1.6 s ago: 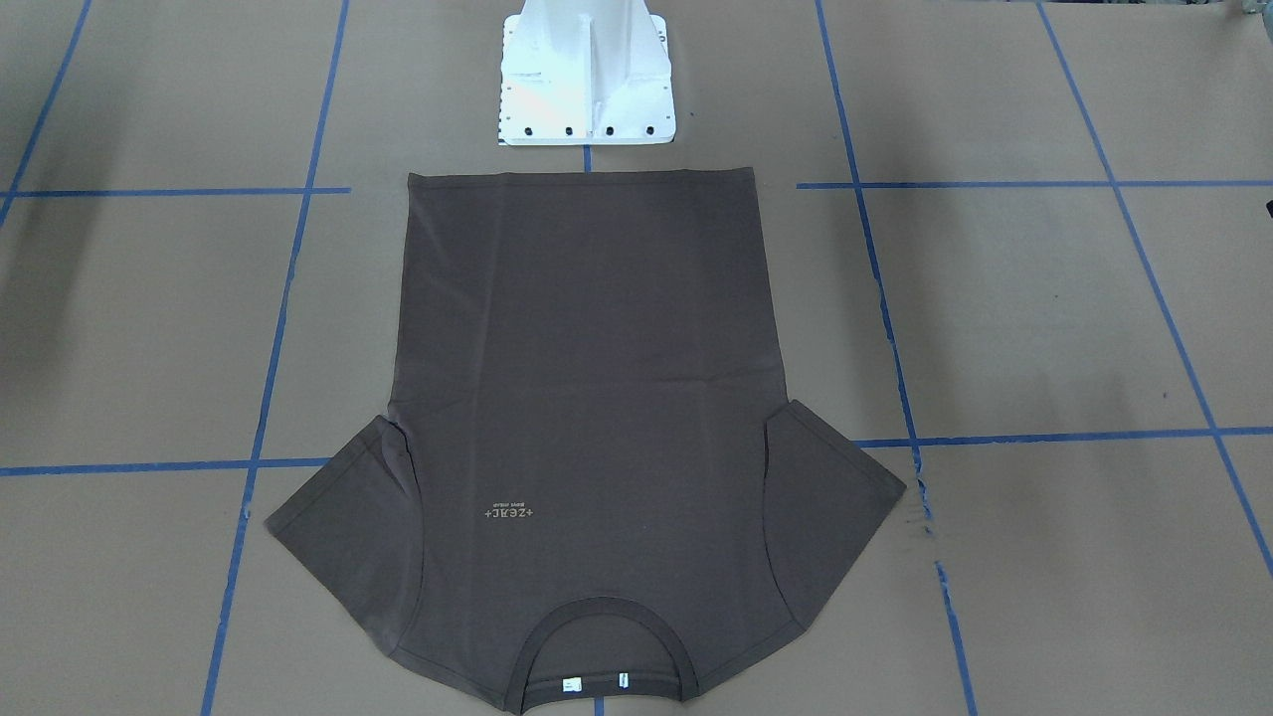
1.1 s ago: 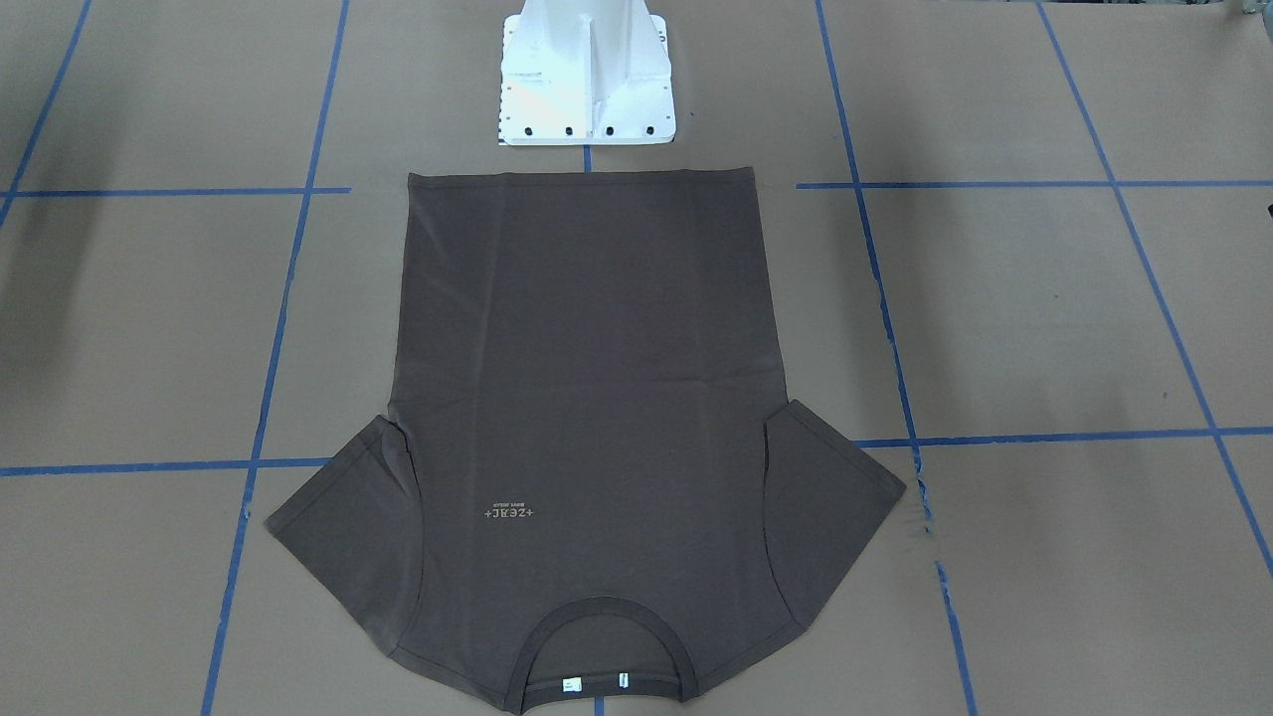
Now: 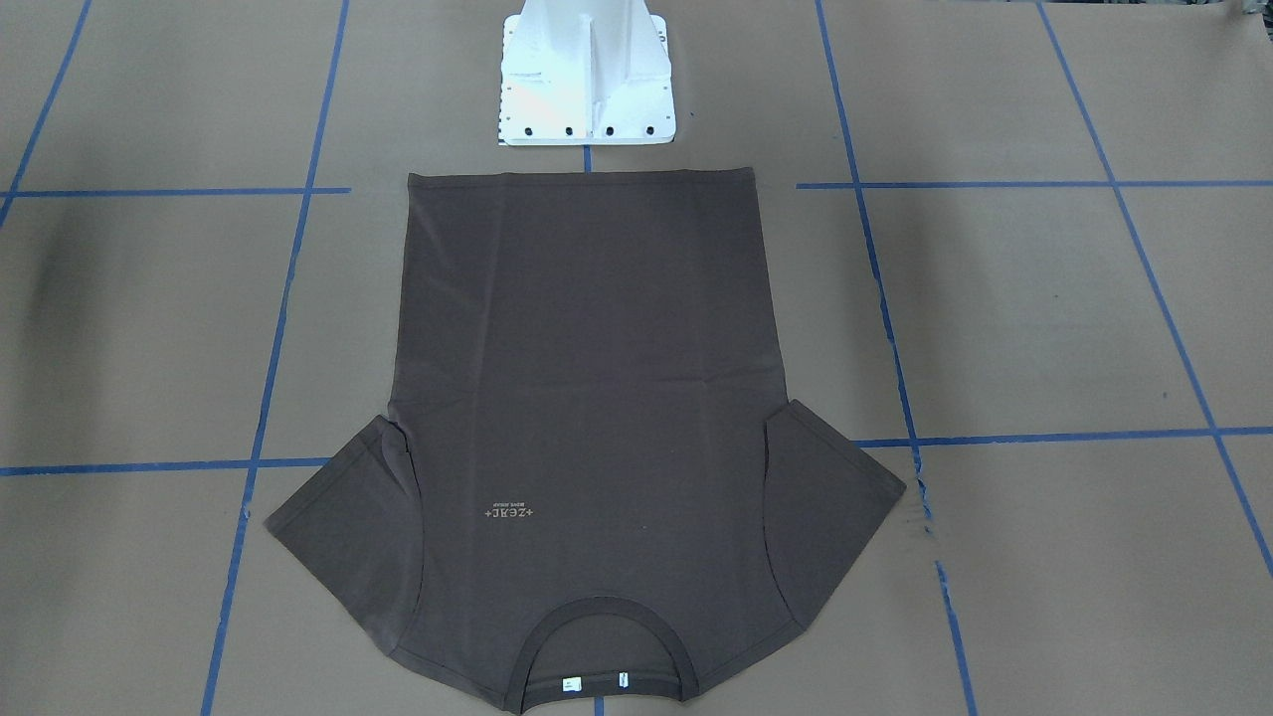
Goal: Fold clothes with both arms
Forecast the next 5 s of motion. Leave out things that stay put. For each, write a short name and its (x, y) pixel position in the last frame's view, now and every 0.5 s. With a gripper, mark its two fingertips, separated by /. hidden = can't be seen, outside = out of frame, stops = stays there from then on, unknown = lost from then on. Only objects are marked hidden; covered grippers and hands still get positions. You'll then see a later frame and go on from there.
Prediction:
robot's right gripper: outside (65, 458)/outside (266, 522)/(201, 530) (291, 529)/(236, 533) (304, 527)/(251, 531) (306, 527)/(254, 530) (306, 526)/(258, 529) (305, 526)/(263, 529) (306, 533)/(305, 534) (375, 531)/(373, 531) (454, 527)/(452, 526)

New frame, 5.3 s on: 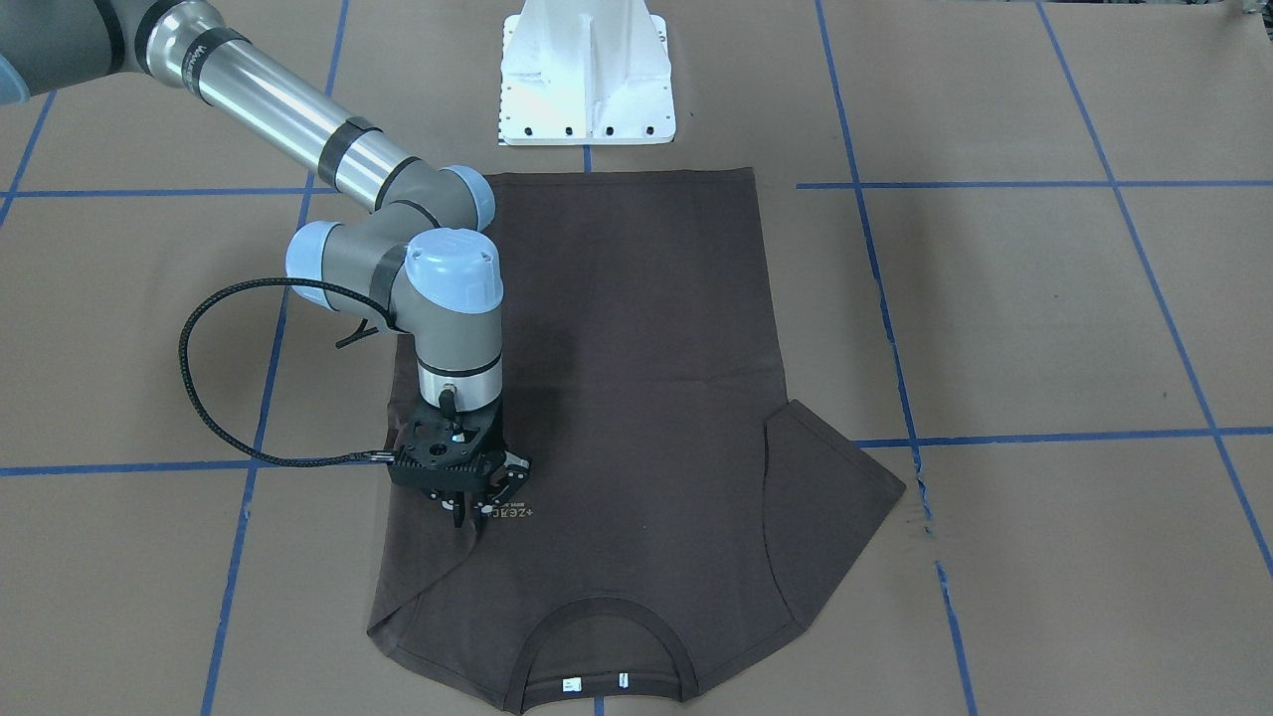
robot's left gripper: outside outside (1265, 376)/(1177, 337) (1064, 430)/(1018, 420) (932, 478)/(898, 477) (914, 500)/(882, 502) (912, 501)/(881, 503) (913, 500)/(881, 501) (912, 499)/(880, 500) (906, 495)/(875, 496) (886, 495)/(882, 495)
robot's right gripper: (472, 524)/(466, 523) (499, 522)/(426, 522) (368, 486)/(273, 498) (175, 456)/(70, 482) (117, 445)/(11, 473) stops

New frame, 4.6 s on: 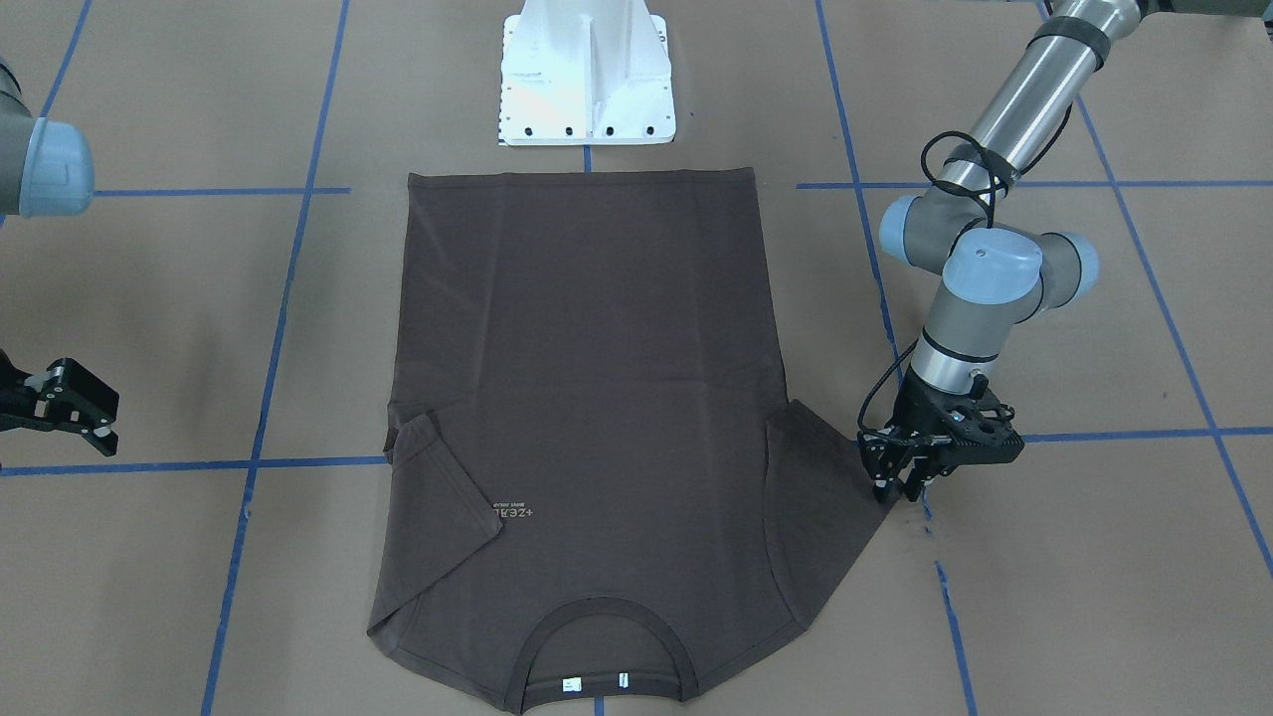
robot's left gripper: (905, 495)/(876, 496) (880, 494)/(879, 494) (824, 481)/(823, 481) (745, 477)/(744, 477) (733, 486)/(731, 487) (731, 491)/(729, 491) (753, 477)/(703, 478) (789, 404)/(716, 396) (775, 301)/(710, 287) (771, 211)/(717, 203) (748, 171)/(721, 172)
robot's right gripper: (111, 449)/(4, 475) (110, 449)/(4, 475) (112, 449)/(5, 475) (113, 449)/(6, 474) (114, 449)/(7, 475) (115, 449)/(9, 474) (130, 443)/(26, 467) (271, 364)/(183, 375) (404, 234)/(332, 238) (442, 169)/(378, 171) (445, 164)/(381, 166)

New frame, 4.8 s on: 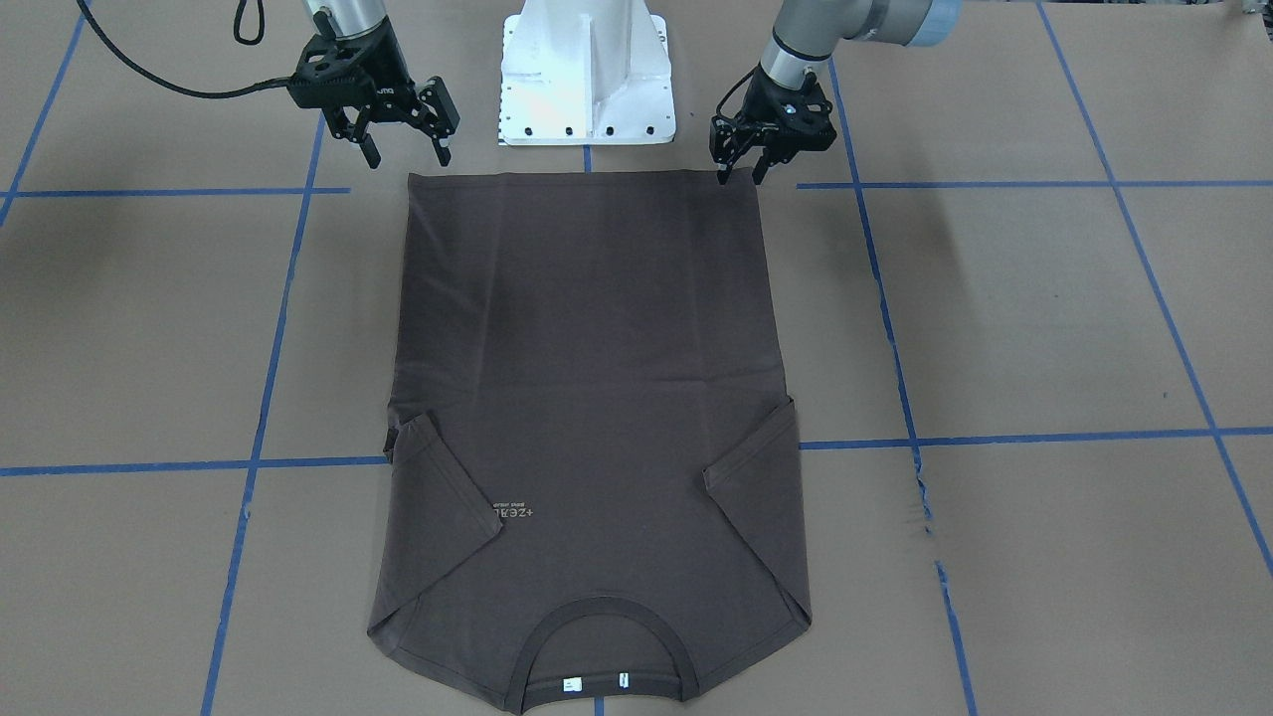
robot's left gripper: (755, 182)/(718, 181) (748, 168)/(721, 170) (749, 169)/(723, 170) (751, 170)/(723, 172) (751, 169)/(724, 172) (749, 170)/(724, 172) (743, 173)/(729, 175) (738, 176)/(736, 176) (734, 179)/(733, 179) (728, 180)/(727, 181) (723, 179)/(722, 179)

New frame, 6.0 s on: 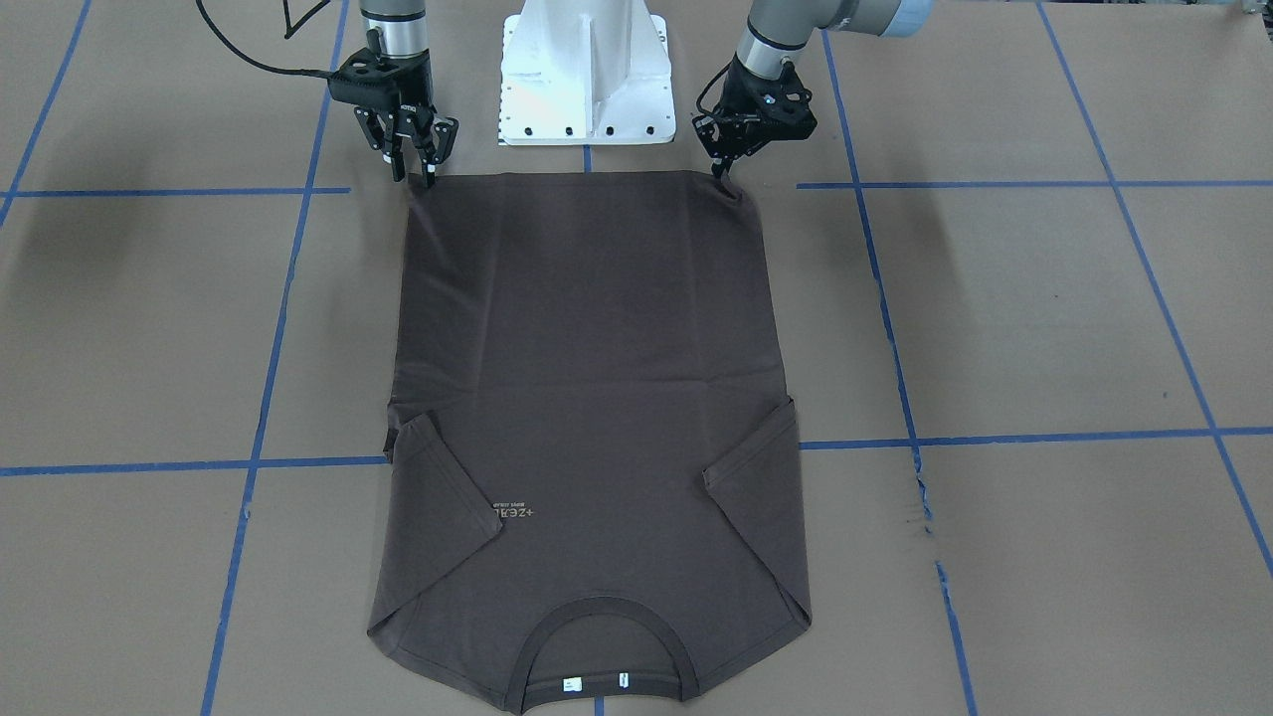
dark brown T-shirt: (591, 432) (590, 412) (589, 392) (589, 372) (592, 338) (595, 310) (600, 345) (605, 379) (609, 403) stops
robot's left gripper: (717, 177)/(716, 177) (716, 175)/(715, 175) (713, 171)/(711, 171) (716, 65)/(715, 65) (736, 2)/(734, 2) (778, 113)/(775, 113) (817, 231)/(815, 232) (817, 365)/(815, 365) (817, 450)/(815, 450) (823, 467)/(821, 467) (831, 465)/(811, 466)
robot's right gripper: (429, 187)/(402, 181) (422, 186)/(418, 185) (421, 185)/(420, 185) (400, 103)/(399, 103) (382, 35)/(380, 34) (371, 97)/(369, 96) (368, 258)/(366, 258) (397, 412)/(394, 411) (417, 502)/(415, 501) (406, 512)/(405, 511) (402, 513)/(389, 508)

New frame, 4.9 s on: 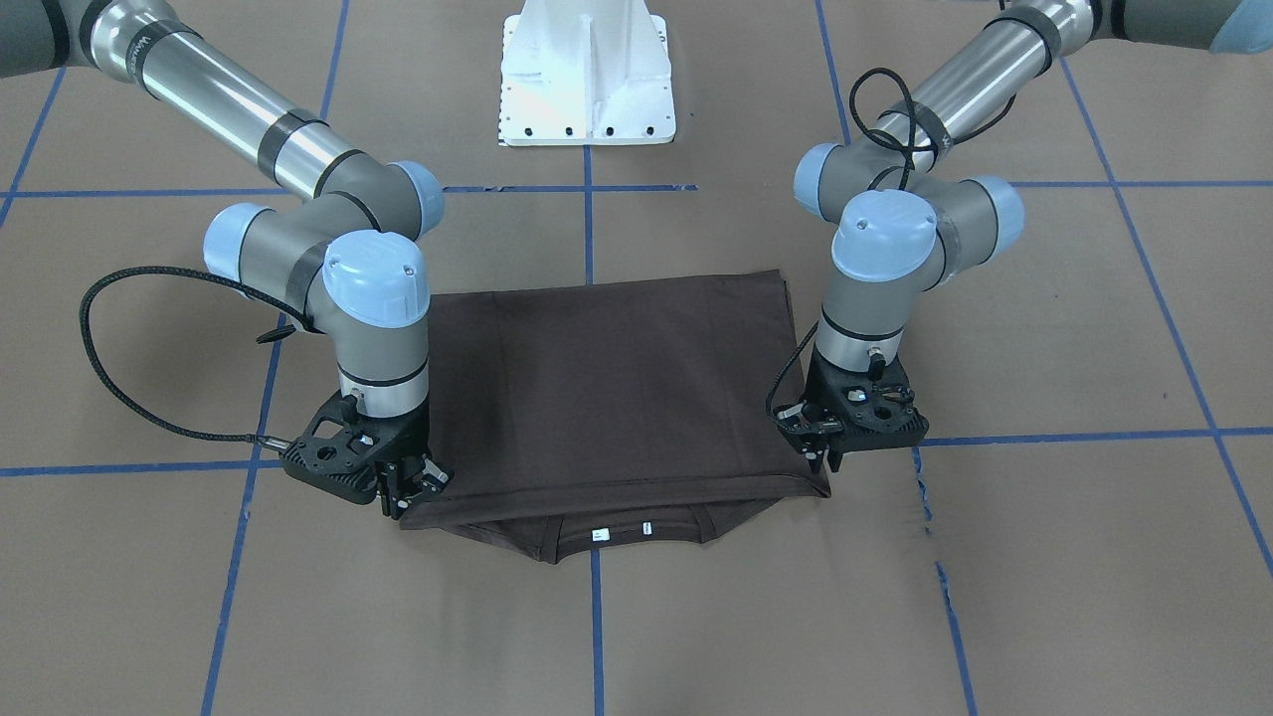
dark brown T-shirt: (609, 408) (609, 408) (609, 408) (609, 408) (609, 408) (609, 408) (609, 408) (616, 411) (656, 432) (700, 472) (738, 517)
robot's left gripper: (826, 466)/(818, 467) (857, 437)/(786, 432) (829, 349)/(763, 341) (797, 304)/(772, 302) (786, 291)/(761, 290) (784, 290)/(759, 289) (780, 288)/(760, 288) (772, 290)/(771, 290) (829, 339)/(828, 339) (926, 509)/(925, 509) (955, 621)/(951, 621)
robot's right gripper: (399, 513)/(393, 510) (429, 507)/(374, 496) (434, 481)/(357, 473) stops

